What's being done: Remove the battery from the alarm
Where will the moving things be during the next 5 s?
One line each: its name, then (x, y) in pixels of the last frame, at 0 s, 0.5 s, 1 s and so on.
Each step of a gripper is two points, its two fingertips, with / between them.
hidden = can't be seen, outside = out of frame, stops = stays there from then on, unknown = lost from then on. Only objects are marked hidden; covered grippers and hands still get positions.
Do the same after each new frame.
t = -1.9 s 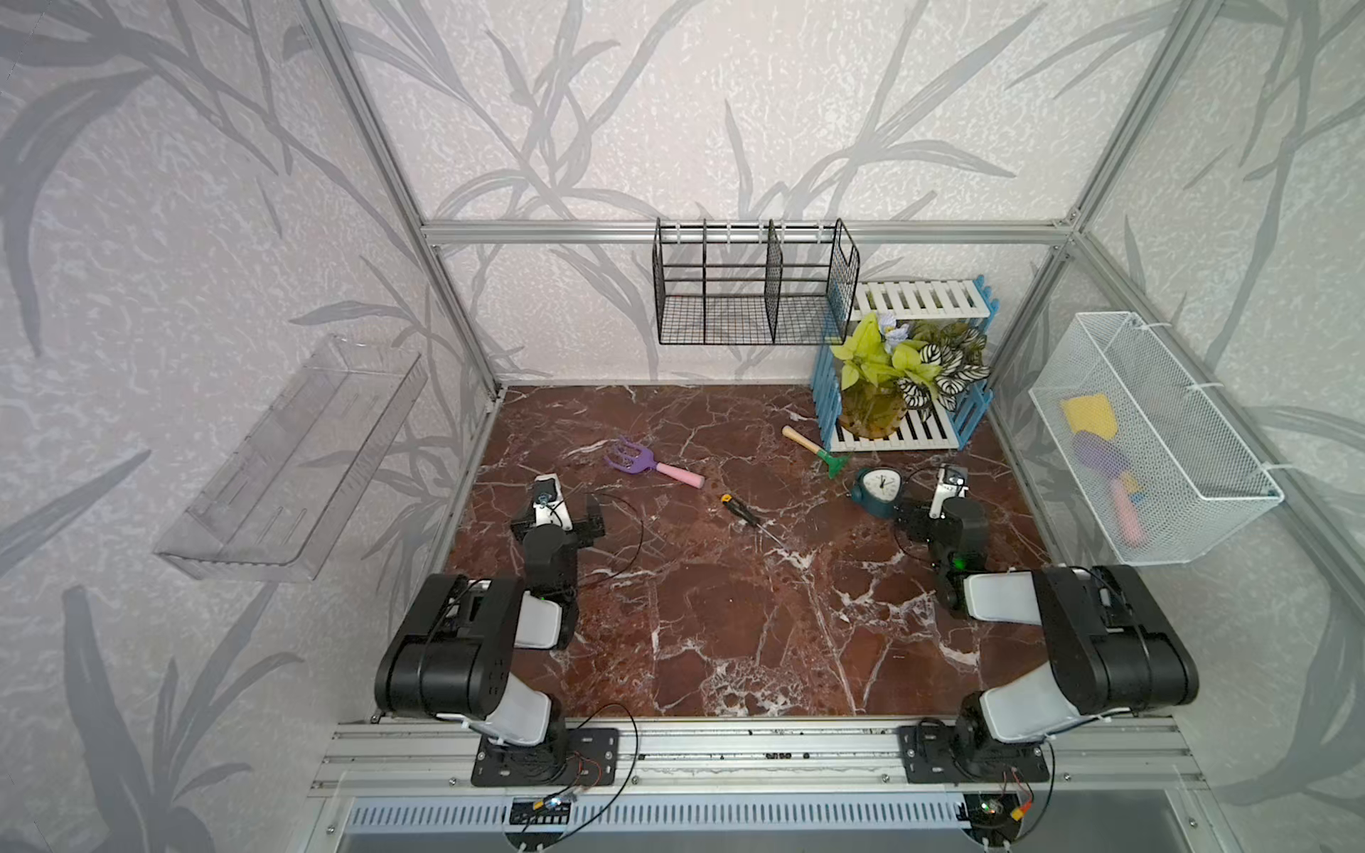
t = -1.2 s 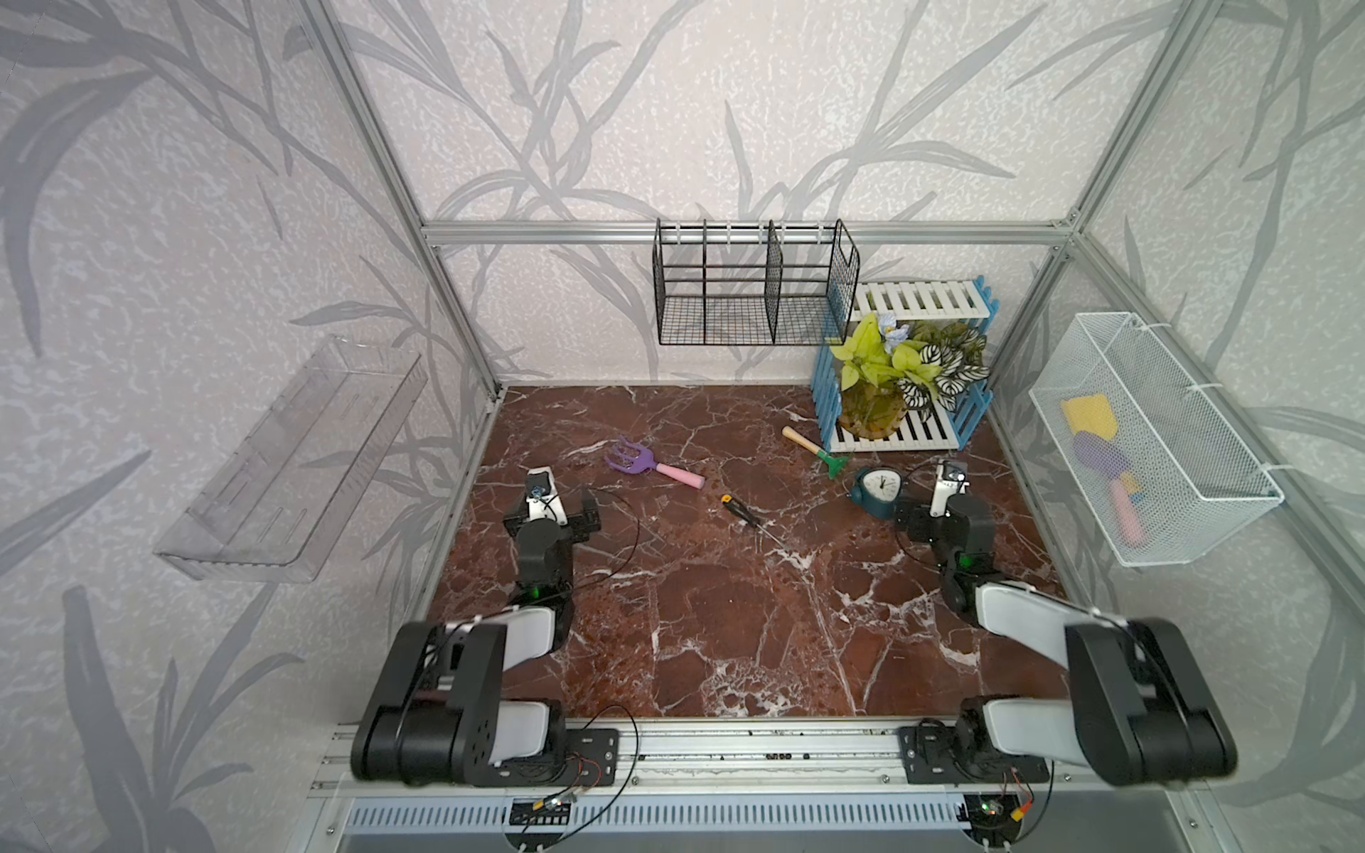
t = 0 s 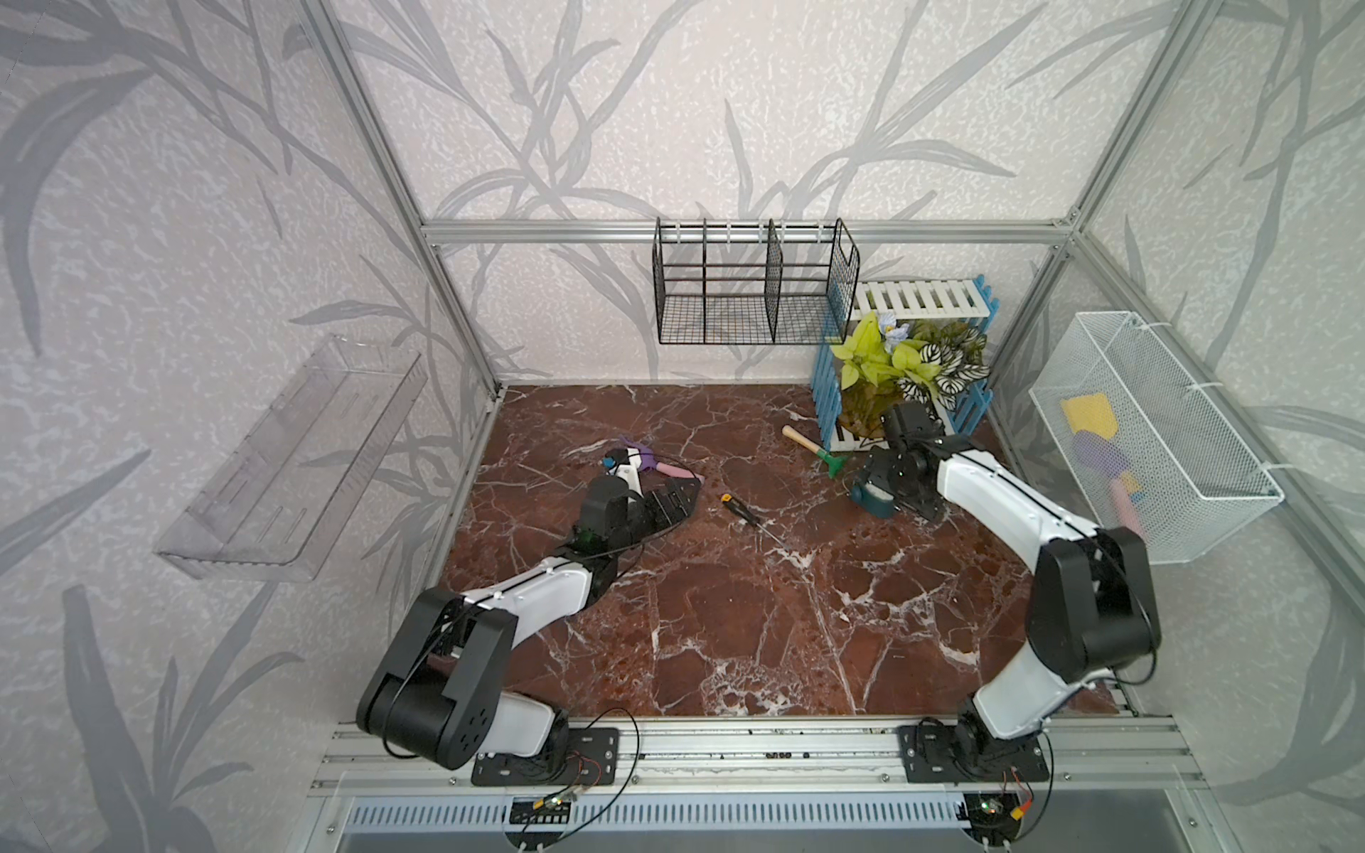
teal alarm clock: (877, 490) (877, 490) (877, 490) (867, 513) (816, 542) (784, 551) (778, 552) (777, 542) (772, 511) (761, 495) (757, 493)
left gripper: (691, 482)/(697, 493) (693, 480)/(700, 490) (697, 476)/(704, 489) (701, 485)/(708, 498) (717, 513)/(721, 527) (745, 527)/(745, 542) (764, 527)/(764, 542) (768, 525)/(771, 538) (760, 501)/(773, 517) (754, 487)/(768, 507) (753, 484)/(766, 505)
right gripper: (870, 473)/(896, 508) (857, 473)/(889, 501) (858, 475)/(887, 501) (854, 497)/(876, 525) (804, 522)/(820, 548) (773, 530)/(786, 554) (768, 531)/(781, 554) (772, 515)/(784, 547) (786, 469)/(798, 517) (780, 461)/(786, 525) (773, 468)/(777, 532)

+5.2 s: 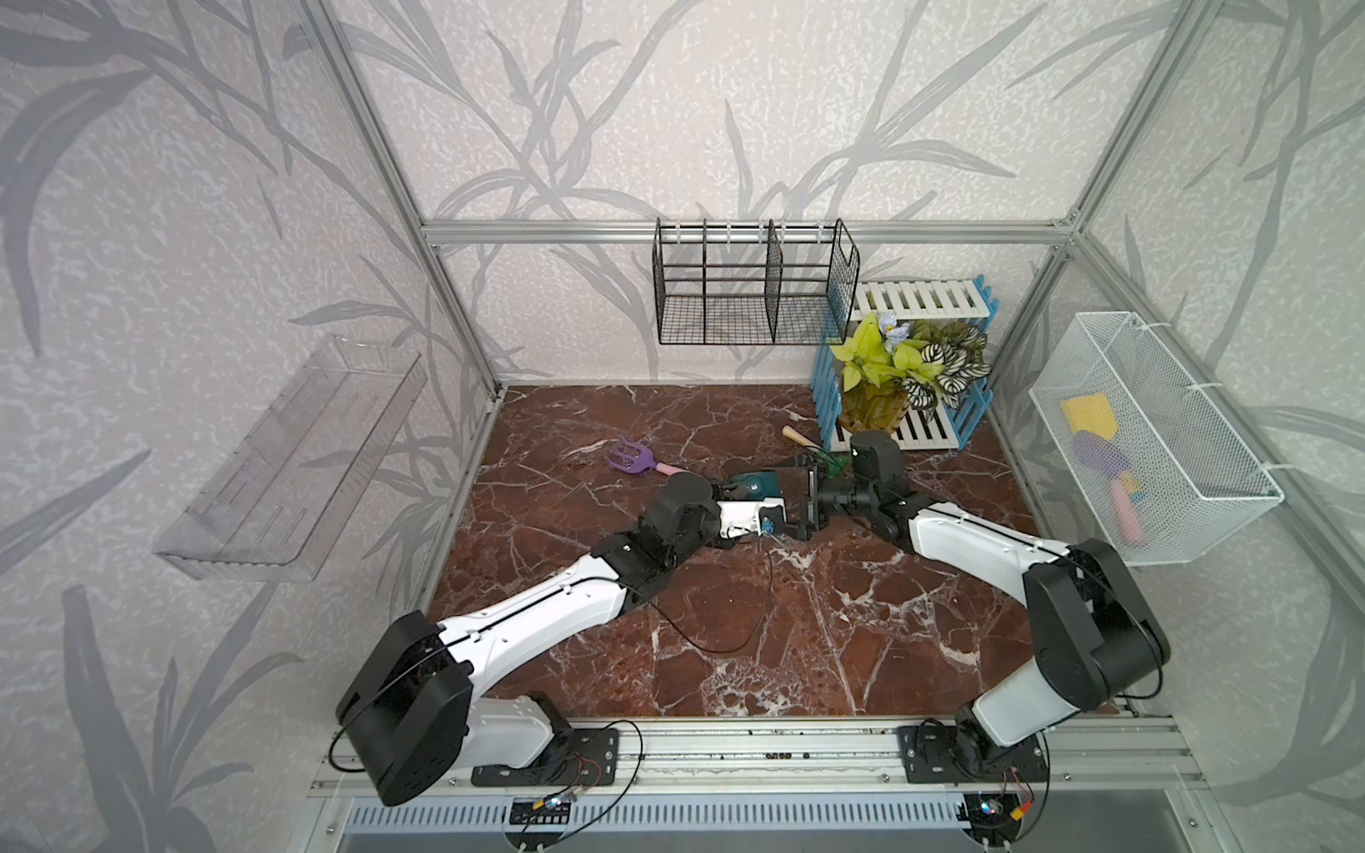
teal alarm clock: (757, 493) (767, 490) (786, 456) (788, 404) (779, 399) (776, 399) (758, 417) (768, 490) (770, 505) stops
black battery cover: hidden hidden hidden (794, 382) (783, 378) (783, 379) (771, 401) (786, 486) (789, 503) stops
left gripper: (753, 484)/(766, 505) (733, 485)/(742, 510) (710, 470)/(712, 490) (726, 433)/(739, 453) (755, 409)/(768, 436) (761, 403)/(772, 421) (745, 419)/(754, 432) (753, 485)/(755, 500) (755, 499)/(755, 514) stops
right gripper: (772, 469)/(776, 531) (781, 478)/(783, 508) (796, 450)/(794, 473) (802, 410)/(794, 425) (796, 405)/(787, 422) (794, 405)/(785, 422) (839, 421)/(833, 444) (814, 477)/(815, 491) (803, 491)/(805, 503) (797, 495)/(799, 506) (788, 497)/(790, 507)

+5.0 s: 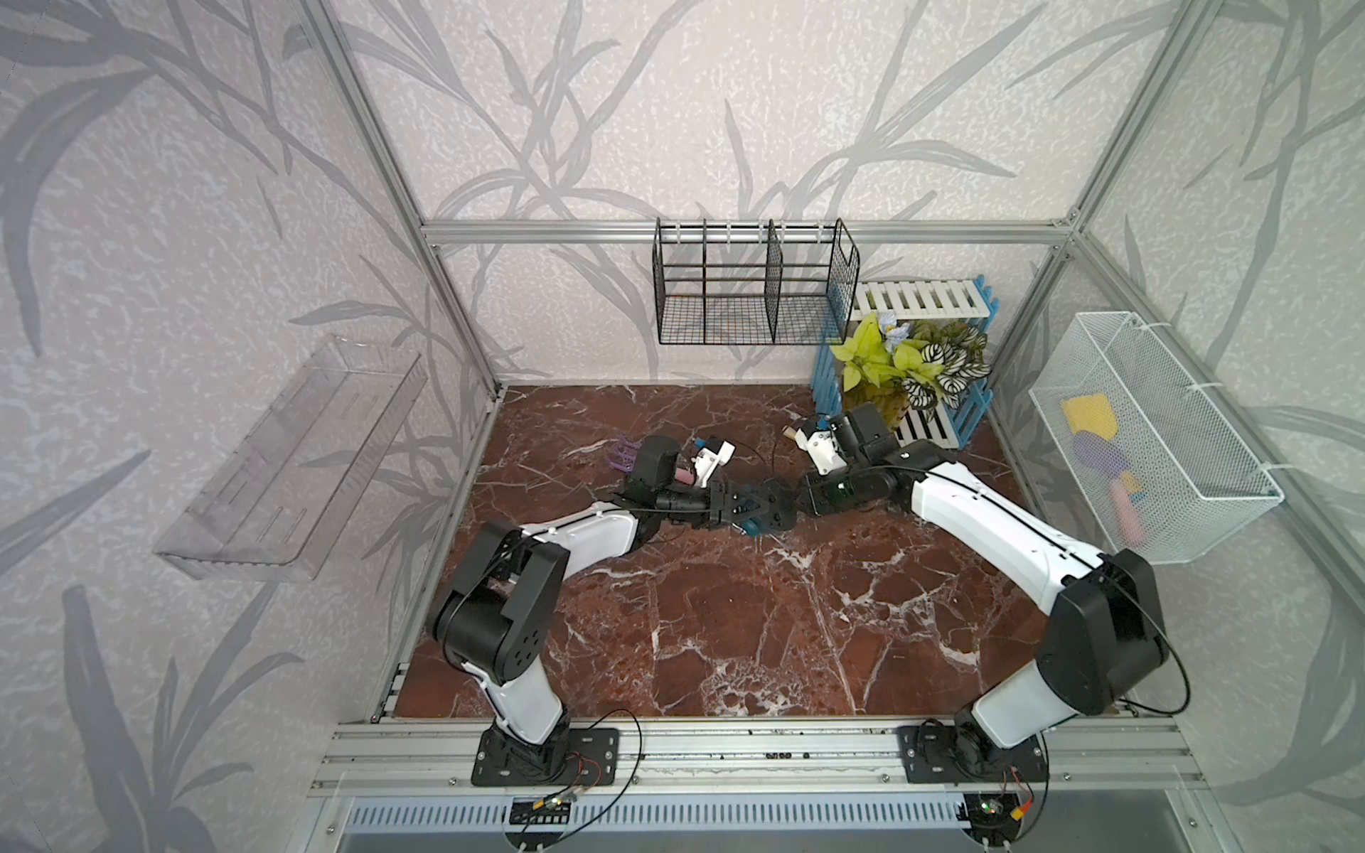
teal alarm clock: (764, 505) (758, 505) (752, 508) (716, 517) (660, 522) (612, 505) (630, 498) (666, 494) stops
black and yellow screwdriver: (749, 518) (749, 518) (749, 518) (749, 518) (749, 518) (753, 523) (787, 553) (848, 606) stops
black battery cover: (783, 503) (778, 503) (770, 505) (734, 520) (696, 536) stops
left gripper: (749, 499)/(749, 514) (743, 499)/(743, 514) (738, 501)/(738, 516) (708, 512)/(711, 526) (657, 517)/(665, 529) (606, 499)/(618, 510) (623, 493)/(633, 506) (658, 492)/(664, 507) stops
right gripper: (787, 497)/(789, 508) (786, 497)/(788, 508) (787, 499)/(789, 510) (777, 503)/(782, 515) (757, 507)/(770, 516) (729, 514)/(749, 513) (765, 542)/(776, 538) (827, 588)/(838, 584) (827, 587)/(837, 583) (825, 592)/(835, 587) (816, 600)/(826, 594)

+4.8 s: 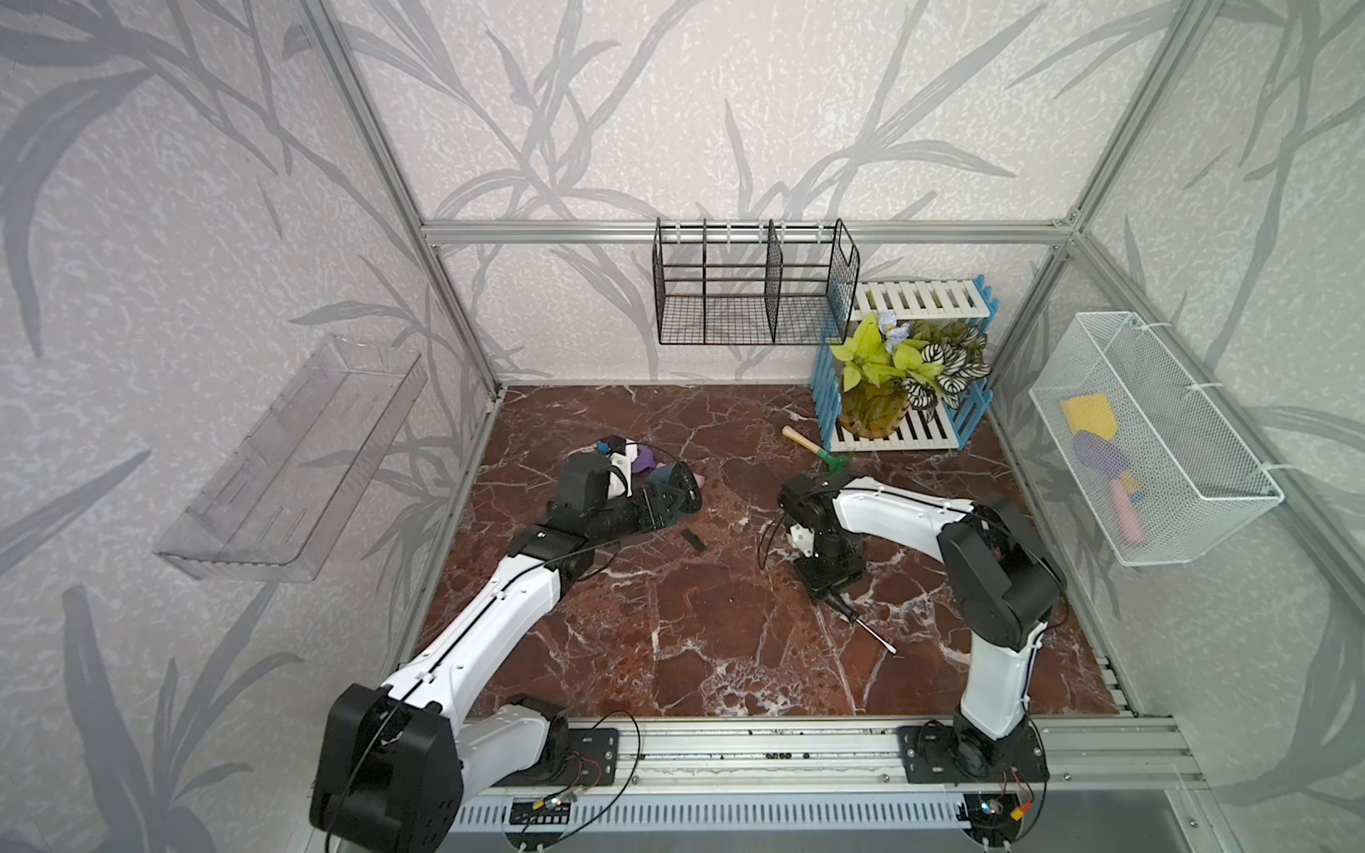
teal alarm clock: (674, 490) (674, 492) (674, 493) (674, 493) (688, 481) (734, 470) (758, 462) (760, 458) (759, 458) (759, 458) (751, 451)
black and yellow screwdriver: (845, 610) (842, 614) (840, 618) (838, 622) (842, 563) (837, 443) (831, 401) (824, 405) (823, 405) (799, 409) (793, 414)
black and gold battery: (691, 486) (691, 488) (691, 488) (691, 488) (704, 476) (749, 462) (773, 453) (775, 448) (774, 448) (774, 448) (764, 441)
left gripper: (663, 488)/(670, 503) (663, 490)/(670, 505) (663, 490)/(670, 505) (663, 490)/(670, 505) (675, 482)/(681, 497) (719, 469)/(725, 484) (743, 460)/(750, 474) (745, 456)/(751, 471) stops
right gripper: (817, 597)/(827, 591) (814, 605)/(825, 599) (812, 613)/(822, 606) (812, 615)/(822, 609) (827, 553)/(839, 549) (834, 436)/(842, 441) (831, 395)/(838, 404) (824, 398)/(831, 409) (823, 399)/(830, 409) (796, 404)/(805, 412) (788, 410)/(799, 418)

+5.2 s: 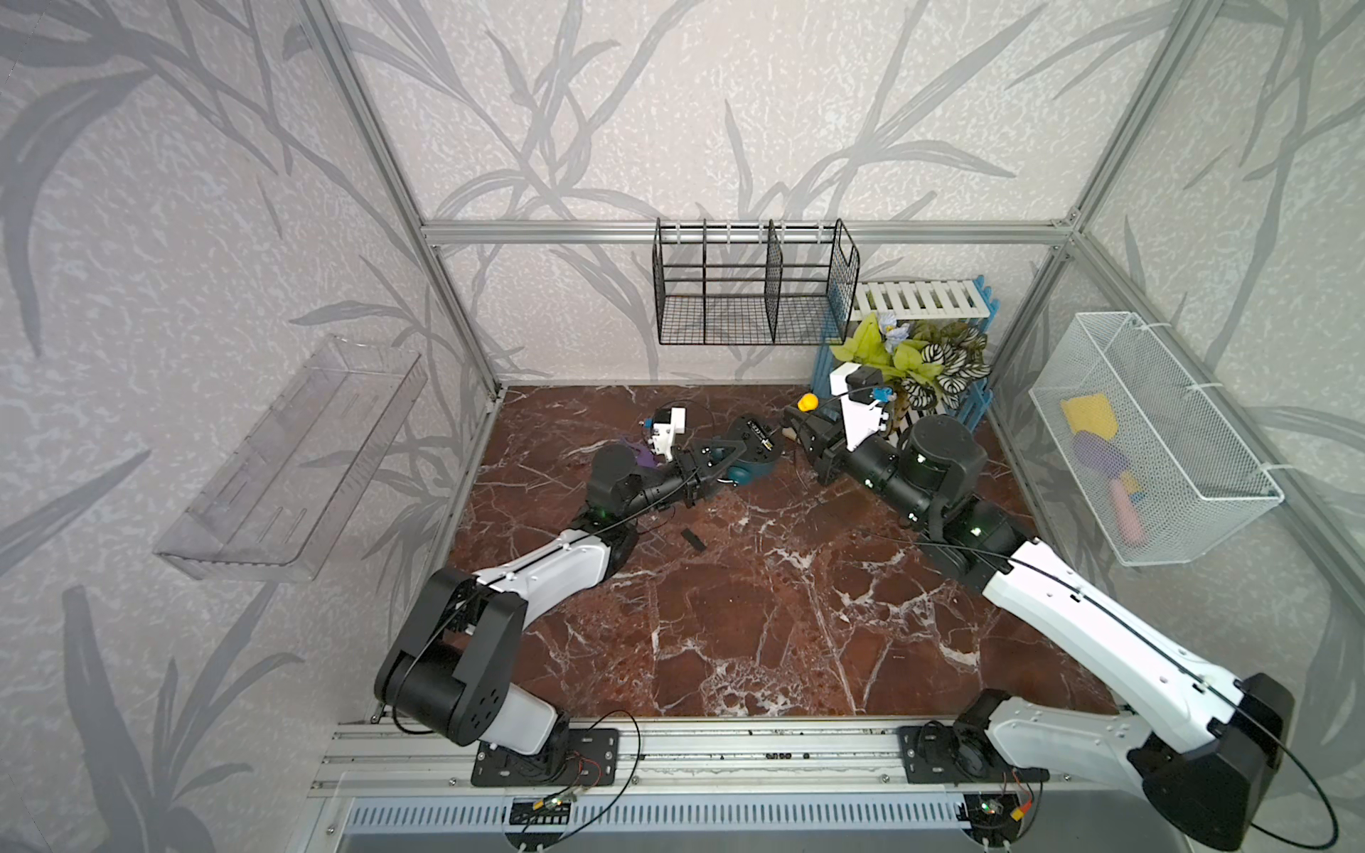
teal alarm clock: (747, 448) (747, 456) (747, 461) (742, 463) (738, 463) (740, 463) (742, 466) (739, 478) (732, 494) (712, 514) (689, 486)
black and yellow screwdriver: (796, 416) (797, 407) (776, 412) (813, 409) (800, 409) (803, 411) (811, 420) (815, 432) (849, 501) (840, 531) (832, 546)
black and gold battery: (759, 437) (758, 446) (759, 452) (755, 454) (751, 454) (754, 452) (757, 456) (754, 471) (749, 499) (753, 548) (747, 563)
left gripper: (732, 448)/(738, 463) (732, 455)/(738, 469) (732, 458)/(738, 473) (727, 461)/(734, 476) (723, 461)/(729, 476) (725, 461)/(732, 476) (727, 464)/(733, 479) (725, 475)/(731, 490) (721, 488)/(724, 502) (710, 507)/(710, 522) (680, 484)/(687, 499)
right gripper: (791, 412)/(802, 420) (795, 401)/(804, 410) (772, 407)/(783, 414) (813, 403)/(821, 412) (798, 403)/(806, 412) (802, 404)/(810, 413) (815, 410)/(821, 420) (818, 422)/(825, 432) (841, 496)/(851, 505) (834, 522)/(847, 527) (825, 535)/(838, 537)

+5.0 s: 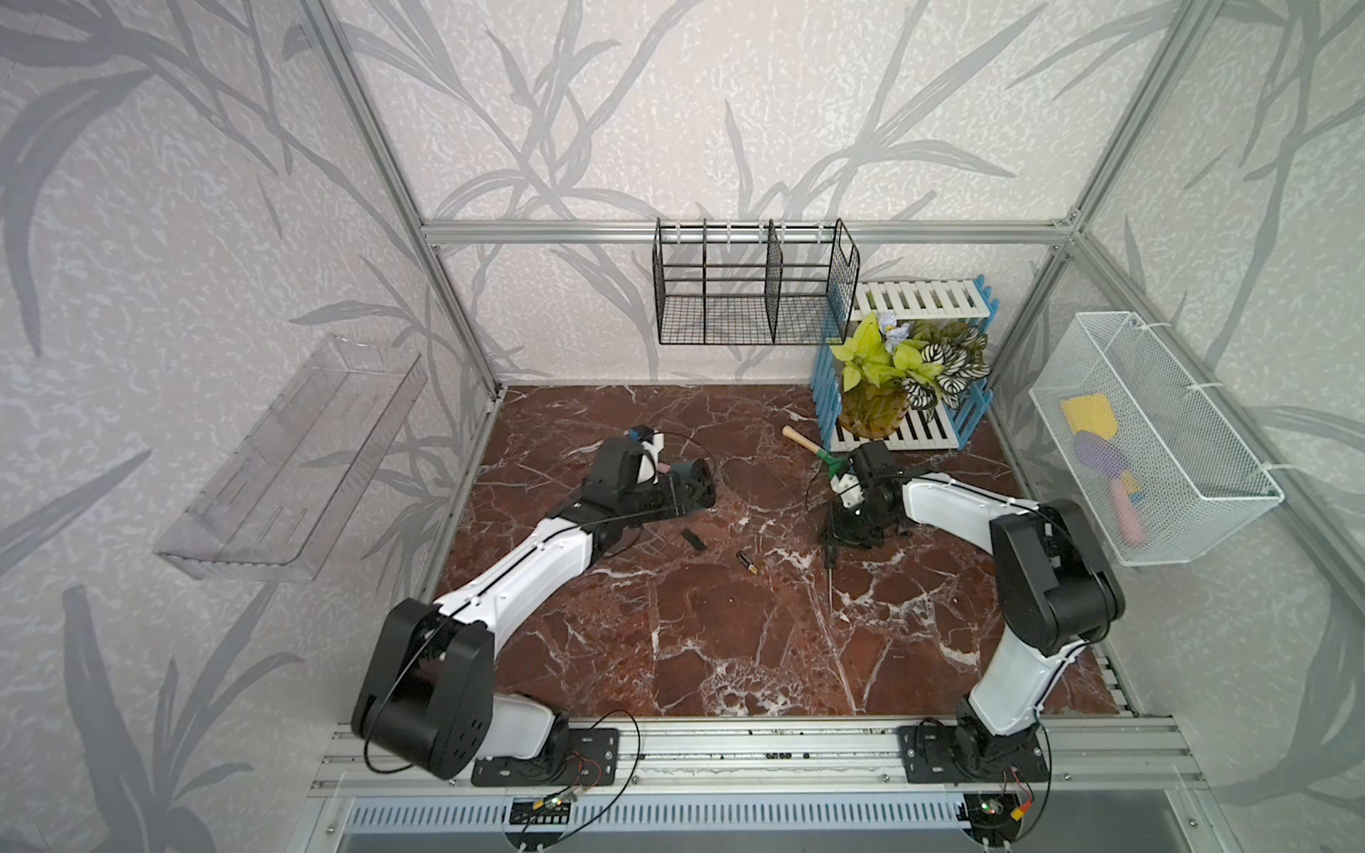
teal alarm clock: (689, 486) (680, 559) (689, 579) (695, 590) stops
black battery cover: (693, 540) (693, 540) (693, 540) (693, 540) (693, 540) (693, 540) (695, 540) (705, 533) (742, 503) (751, 487) (749, 488)
left gripper: (680, 484)/(687, 499) (668, 554)/(672, 569) (677, 572)/(676, 587) (684, 582)/(680, 596) (644, 512)/(651, 531) (628, 512)/(639, 535) (618, 512)/(631, 537) (626, 511)/(637, 535) (661, 508)/(668, 522) (736, 493)/(740, 506) (749, 486)/(753, 499)
right gripper: (825, 535)/(838, 537) (827, 533)/(845, 535) (771, 543)/(792, 560) (756, 542)/(775, 559) (702, 518)/(719, 531) (685, 533)/(706, 541) (689, 535)/(702, 535) (699, 530)/(710, 530) (738, 501)/(749, 503) (750, 482)/(759, 490) (749, 482)/(757, 490)

